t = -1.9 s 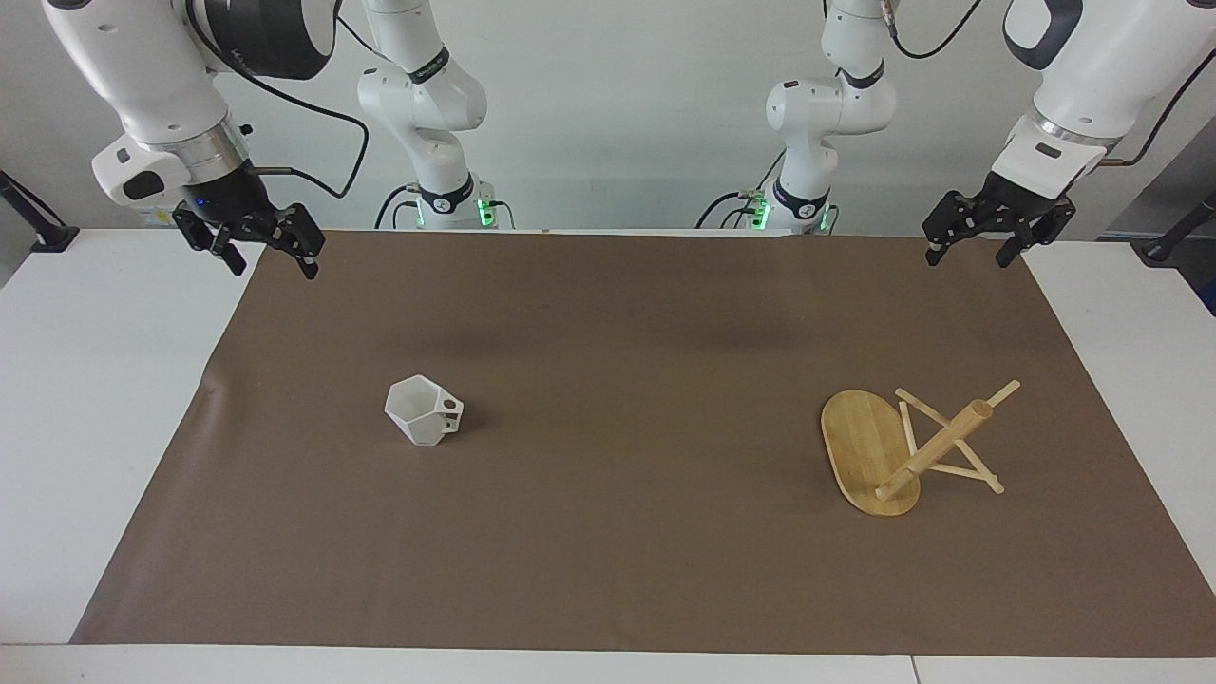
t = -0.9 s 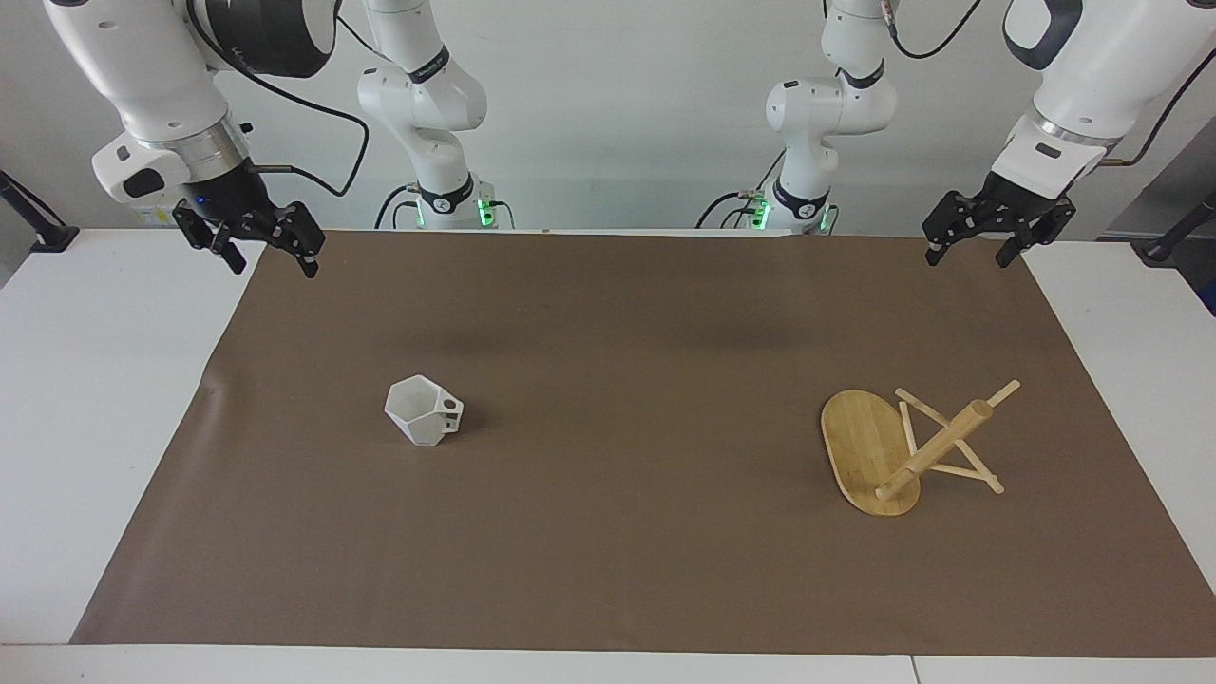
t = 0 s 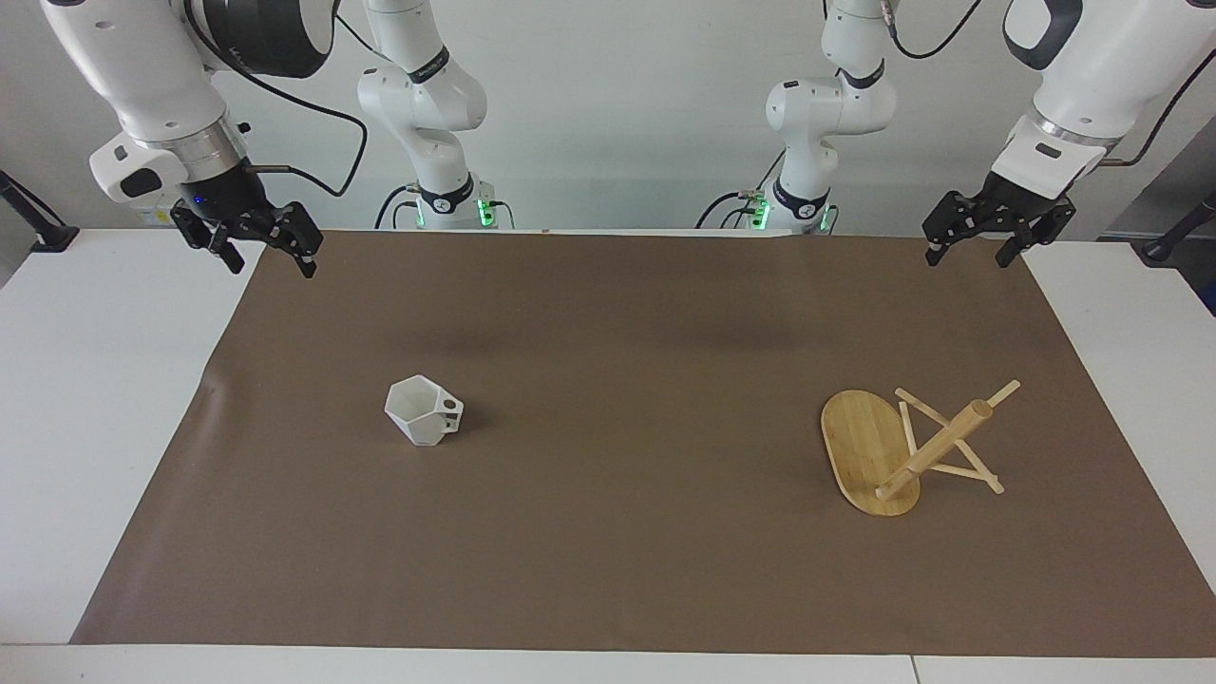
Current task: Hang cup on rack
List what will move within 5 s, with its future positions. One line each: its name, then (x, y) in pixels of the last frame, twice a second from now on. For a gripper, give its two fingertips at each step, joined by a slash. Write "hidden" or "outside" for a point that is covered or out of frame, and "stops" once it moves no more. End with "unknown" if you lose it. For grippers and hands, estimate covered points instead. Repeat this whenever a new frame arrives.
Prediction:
robot's right gripper: (241, 269)/(308, 273) (241, 269)/(308, 273) (241, 269)/(308, 273) (241, 269)/(308, 273) (241, 269)/(308, 273) (242, 269)/(309, 273) (256, 280)/(321, 285) (269, 301)/(331, 308) (286, 318)/(343, 327) (320, 343)/(373, 354) (326, 368)/(378, 379)

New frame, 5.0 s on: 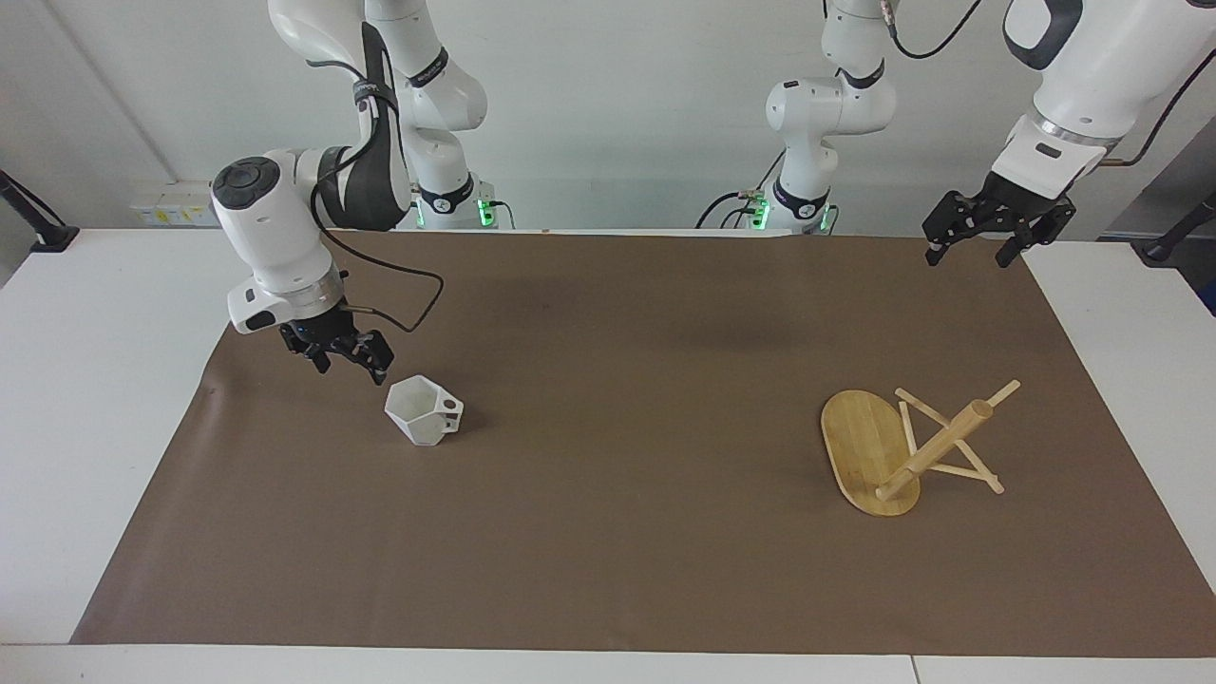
white faceted cup: (424, 410) (424, 410) (424, 410) (424, 410) (424, 410) (424, 410) (424, 410) (418, 410) (418, 407) (414, 399) (405, 389)
robot's right gripper: (327, 370)/(379, 380) (336, 379)/(387, 389) (345, 384)/(396, 393) (352, 390)/(403, 399) (356, 390)/(405, 400) (357, 389)/(405, 401) (370, 394)/(405, 401) (382, 397)/(400, 401) (390, 398)/(393, 399) (388, 393)/(392, 394) (376, 380)/(380, 381)

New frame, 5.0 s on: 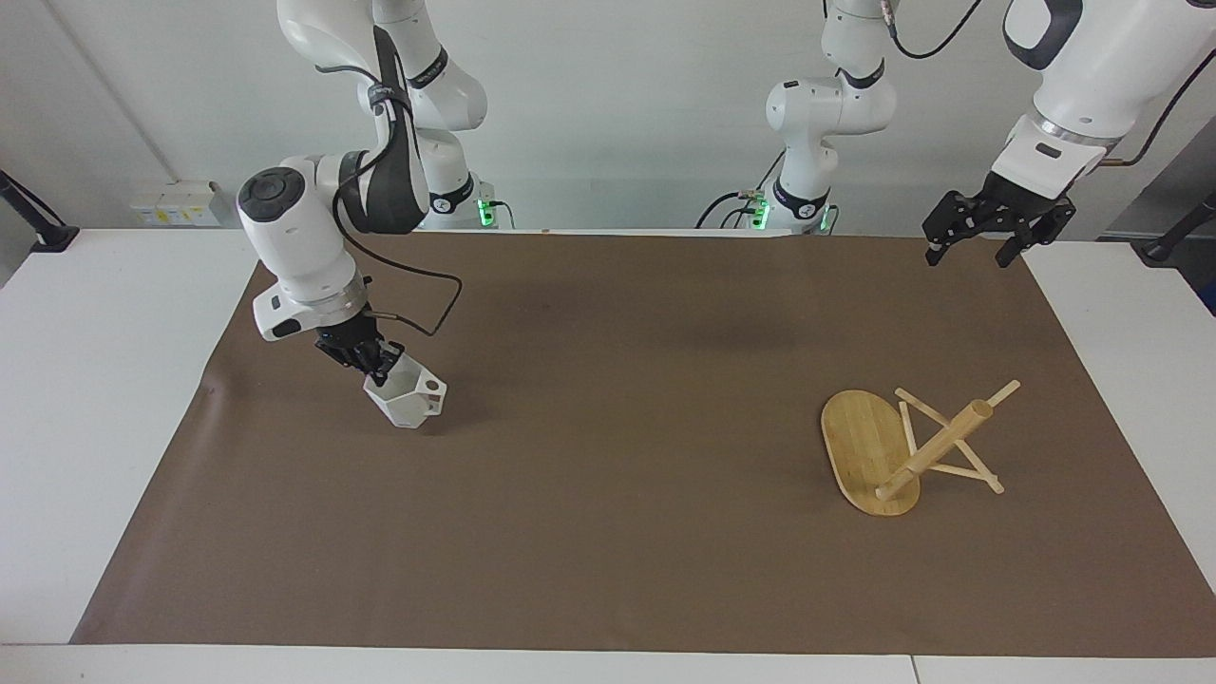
white faceted cup: (407, 389) (380, 384) (365, 363) (357, 328) (353, 302) (398, 287) (470, 279) (547, 271) (609, 255) (669, 248) (702, 246)
robot's left gripper: (935, 259)/(1001, 260) (935, 259)/(1001, 260) (935, 259)/(1001, 260) (935, 259)/(1001, 260) (930, 259)/(996, 260) (929, 259)/(995, 260) (904, 256)/(969, 259) (845, 255)/(898, 244) (791, 254)/(822, 230) (791, 267)/(790, 233) (816, 284)/(791, 239)
robot's right gripper: (377, 381)/(381, 382) (351, 371)/(355, 372) (332, 352)/(337, 353) (321, 314)/(326, 315) (318, 290)/(323, 290) (367, 281)/(372, 281) (433, 275)/(437, 274) (517, 274)/(522, 273) (571, 255)/(575, 254) (629, 251)/(633, 249) (671, 252)/(675, 250)

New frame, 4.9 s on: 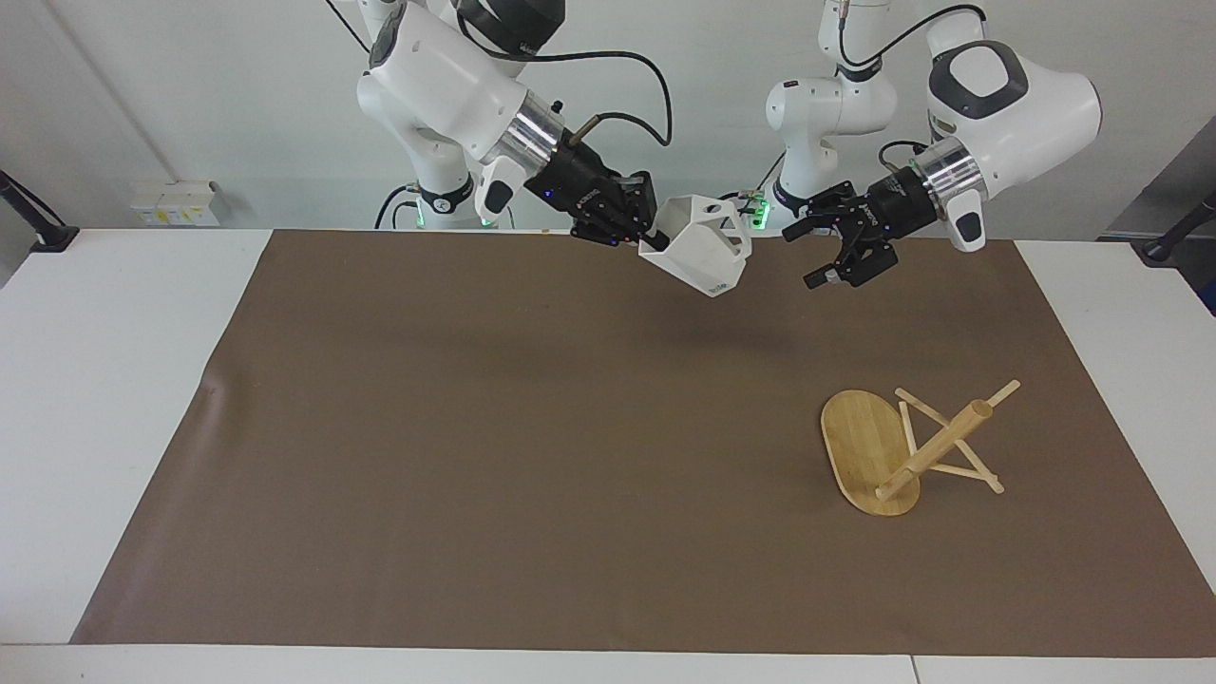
white faceted cup: (697, 245) (719, 249) (735, 249) (739, 248) (739, 249) (739, 249) (736, 249) (735, 252) (746, 262) (760, 277) (794, 324)
robot's left gripper: (809, 281)/(788, 238) (813, 282)/(786, 234) (810, 305)/(777, 254) (774, 293)/(748, 244) (763, 291)/(739, 242) (760, 291)/(741, 252) (758, 291)/(739, 253) (755, 293)/(737, 254) (764, 301)/(747, 263) (787, 314)/(769, 275) (823, 348)/(793, 308)
robot's right gripper: (660, 250)/(664, 248) (692, 255)/(696, 253) (701, 254)/(705, 252) (702, 255)/(706, 253) (703, 255)/(707, 253) (703, 256)/(706, 254) (701, 256)/(709, 253) (679, 260)/(723, 238) (675, 260)/(724, 234) (668, 266)/(720, 239) (646, 284)/(702, 254)

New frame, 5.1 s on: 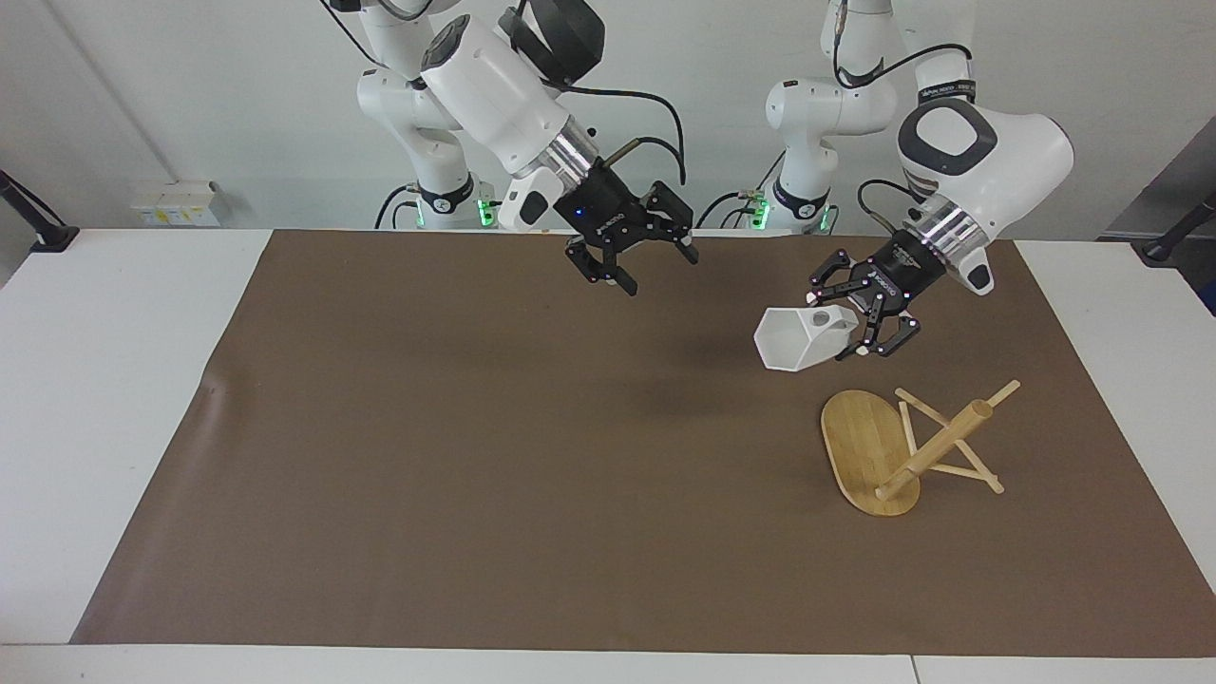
white faceted cup: (804, 336) (824, 372) (840, 385) (840, 397) (853, 401) (866, 406) (874, 409) (881, 412) (887, 416) (895, 421) (903, 426)
robot's left gripper: (838, 359)/(803, 322) (862, 382)/(819, 352) (875, 390)/(828, 364) (872, 400)/(824, 376) (882, 401)/(833, 379) (892, 404)/(842, 385) (897, 406)/(848, 389) (902, 407)/(853, 391) (906, 411)/(857, 397) (910, 414)/(862, 401) (922, 412)/(864, 397)
robot's right gripper: (635, 291)/(692, 262) (574, 329)/(637, 301) (496, 362)/(561, 334) (433, 379)/(498, 349) (381, 377)/(447, 348) (339, 363)/(407, 336) (301, 356)/(370, 328) (269, 347)/(339, 319) (264, 330)/(335, 314) (270, 312)/(337, 307) (253, 299)/(318, 299)

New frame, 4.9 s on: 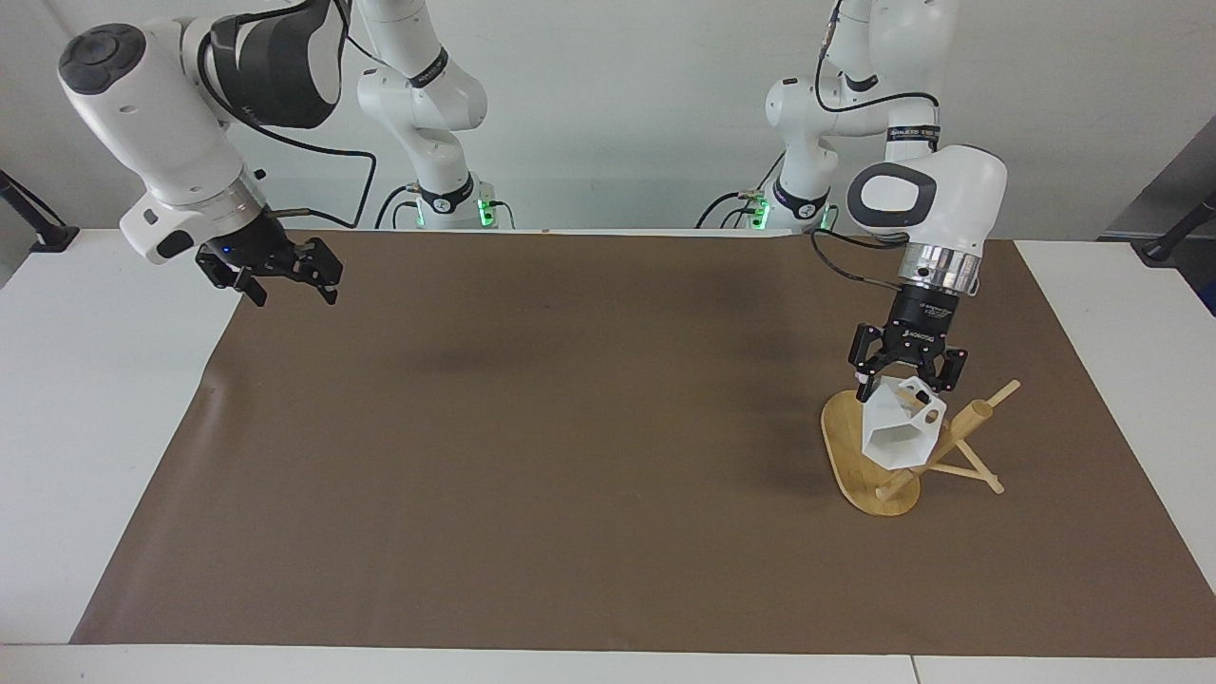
robot's left gripper: (917, 414)/(867, 401) (938, 412)/(877, 397) (967, 405)/(904, 389) (972, 390)/(909, 364) (955, 376)/(907, 339) (937, 358)/(924, 317) (922, 328)/(948, 299) (915, 296)/(968, 290) (926, 271)/(989, 271) (938, 271)/(1003, 272) (928, 255)/(994, 259)
robot's right gripper: (264, 301)/(329, 299) (215, 304)/(280, 308) (217, 305)/(283, 308) (223, 306)/(288, 309) stops

